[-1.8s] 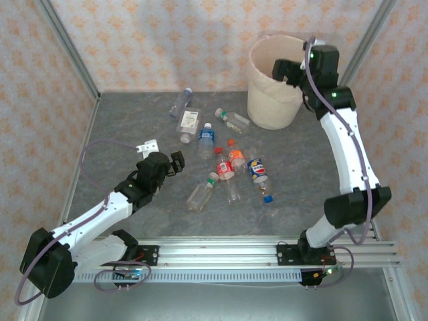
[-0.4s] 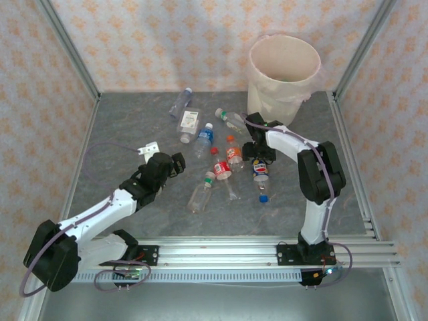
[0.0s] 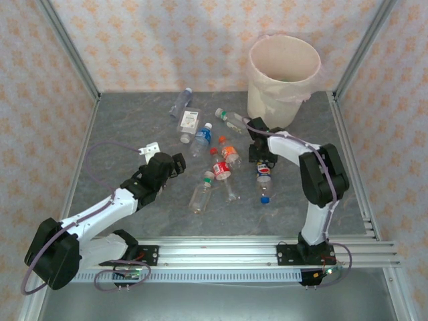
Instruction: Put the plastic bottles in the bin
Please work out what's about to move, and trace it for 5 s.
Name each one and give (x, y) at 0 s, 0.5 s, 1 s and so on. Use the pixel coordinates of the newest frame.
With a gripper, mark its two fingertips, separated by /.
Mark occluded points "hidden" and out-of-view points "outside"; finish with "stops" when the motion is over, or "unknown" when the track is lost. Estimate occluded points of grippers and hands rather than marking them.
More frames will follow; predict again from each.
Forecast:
Pepsi bottle with blue cap: (263, 174) (267, 144) (279, 92) (298, 46) (304, 41) (293, 68) hidden (281, 92) stops
cream bin with plastic liner: (281, 81) (281, 81) (281, 81) (281, 81) (281, 81) (281, 82) (283, 92) stops
robot's left gripper: (155, 164)/(177, 157) (155, 164)/(178, 157) (156, 164)/(179, 157) (154, 162)/(176, 153) (151, 164)/(173, 155) (150, 165)/(172, 156) (149, 166)/(171, 157) (151, 162)/(174, 153) (164, 166)/(187, 159) (181, 193)/(206, 199) (186, 199)/(208, 208)
robot's right gripper: (256, 158)/(269, 158) (265, 117)/(278, 120) (285, 64)/(298, 68) (305, 19)/(319, 24) (304, 5)/(319, 8) (289, 49)/(302, 51) (284, 66)/(305, 69) (285, 69)/(310, 74) (237, 124)/(258, 124) (247, 131)/(269, 134) (249, 128)/(272, 132)

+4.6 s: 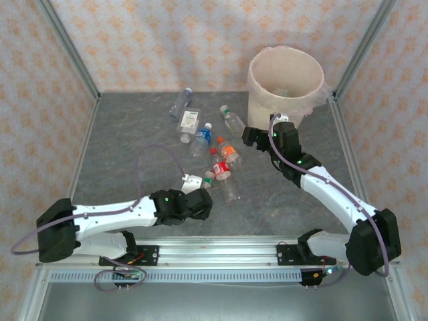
clear bottle with green neck band: (201, 194) (199, 188) (197, 183) (194, 171) (195, 136) (209, 125) (216, 126) (222, 129) (239, 113) (263, 87) (287, 61)
robot's left gripper: (180, 196)/(205, 202) (188, 200)/(208, 208) (190, 201)/(202, 206) (183, 184)/(196, 185) (188, 152)/(201, 153) (199, 133)/(212, 138) (208, 136)/(220, 143) (211, 137)/(223, 144) (188, 130)/(210, 137) (152, 146)/(178, 143) (143, 151)/(168, 146)
robot's right gripper: (248, 130)/(270, 133) (250, 128)/(272, 132) (252, 127)/(275, 130) (246, 128)/(267, 129) (233, 123)/(250, 127) (221, 111)/(235, 119) (218, 108)/(228, 115) (224, 110)/(230, 113) (244, 98)/(252, 100) (290, 40)/(298, 44) (300, 40)/(308, 45)

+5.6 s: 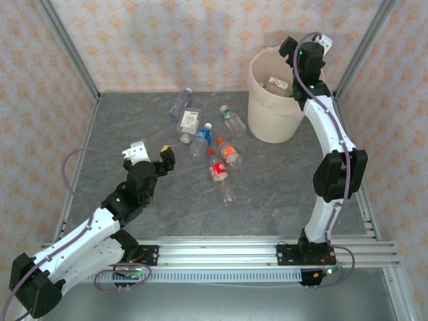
cola bottle with red cap: (221, 177) (221, 177) (221, 177) (221, 177) (221, 177) (220, 177) (222, 173) (233, 137) (247, 95) (284, 53) (312, 49)
robot's left gripper: (140, 153)/(165, 147) (145, 158)/(169, 150) (145, 160)/(169, 150) (139, 164)/(161, 152) (137, 165)/(159, 153) (137, 166)/(159, 153) (138, 166)/(161, 154) (146, 163)/(168, 151) (152, 160)/(173, 148) stops
robot's right gripper: (291, 41)/(312, 56) (272, 63)/(297, 70) (222, 127)/(246, 124) (206, 161)/(229, 156) (204, 169)/(222, 165) (208, 177)/(226, 171) (215, 175)/(227, 171) (218, 142)/(231, 139) (240, 93)/(254, 91) (276, 49)/(291, 50) (306, 45)/(321, 47)

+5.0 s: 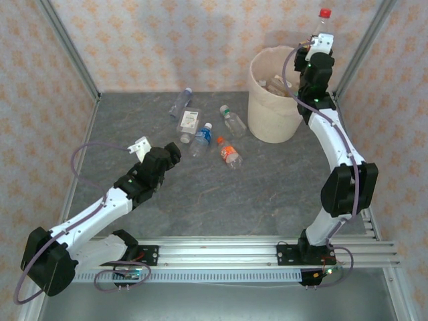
cola bottle with red cap: (312, 48) (306, 61) (299, 74) (294, 85) stops
water bottle with blue label: (201, 140) (201, 140) (201, 140) (201, 140) (202, 140) hidden hidden hidden (227, 122) (226, 122) (229, 120)
robot's left gripper: (149, 159)/(170, 146) (149, 159)/(170, 146) (151, 161)/(172, 149) (169, 153)/(191, 147) (185, 145)/(207, 147) (188, 148)/(207, 152) (193, 150)/(208, 153) (202, 138)/(216, 141) (217, 136)/(228, 142) (220, 136)/(231, 140) (219, 135)/(235, 141)
robot's right gripper: (306, 44)/(320, 46) (293, 64)/(321, 64) (288, 68)/(314, 72) (266, 89)/(289, 92) (270, 103)/(292, 106) (273, 103)/(296, 106) (273, 103)/(296, 107) (252, 115)/(269, 120) (229, 105)/(241, 113) (221, 111)/(231, 116) (226, 112)/(234, 114)

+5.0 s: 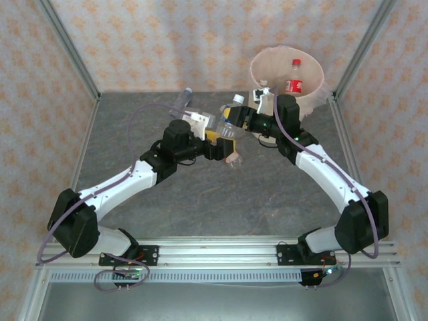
water bottle with blue label: (229, 120) (283, 66) (276, 76) (268, 86) stops
bottle with orange cap and label: (229, 153) (229, 153) (229, 153) (229, 153) (229, 153) (229, 153) (229, 153) (228, 153) (230, 154) (234, 144) (237, 115)
robot's left gripper: (219, 135)/(235, 141) (195, 135)/(216, 140) (179, 140)/(202, 141) (169, 144)/(192, 142) (162, 150)/(185, 144) (156, 151)/(178, 143) (154, 151)/(176, 142) (151, 153)/(173, 144) (149, 156)/(171, 146) stops
robot's right gripper: (226, 112)/(234, 114) (279, 55)/(295, 60) (284, 52)/(298, 60) (277, 49)/(298, 62) (279, 59)/(302, 68) (236, 118)/(259, 116) (215, 154)/(237, 147) (218, 155)/(237, 148) (222, 159)/(235, 154) (229, 149)/(241, 144) (233, 123)/(246, 119)

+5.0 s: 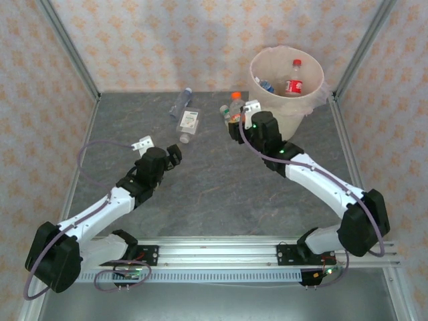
bottle with orange cap and label: (237, 115) (270, 79) (289, 58) hidden (303, 94) hidden (303, 94) stops
robot's left gripper: (151, 157)/(173, 147) (151, 157)/(172, 147) (149, 155)/(170, 145) (145, 158)/(166, 147) (144, 158)/(165, 147) (144, 159)/(166, 148) (158, 142)/(180, 135) (173, 135)/(195, 135) (177, 134)/(198, 136) (174, 129)/(195, 131) (178, 128)/(195, 131)
robot's right gripper: (233, 122)/(246, 118) (260, 80)/(275, 79) (283, 67)/(298, 68) (302, 67)/(318, 68) (300, 69)/(324, 70) (292, 78)/(321, 80) (281, 92)/(307, 97) stops

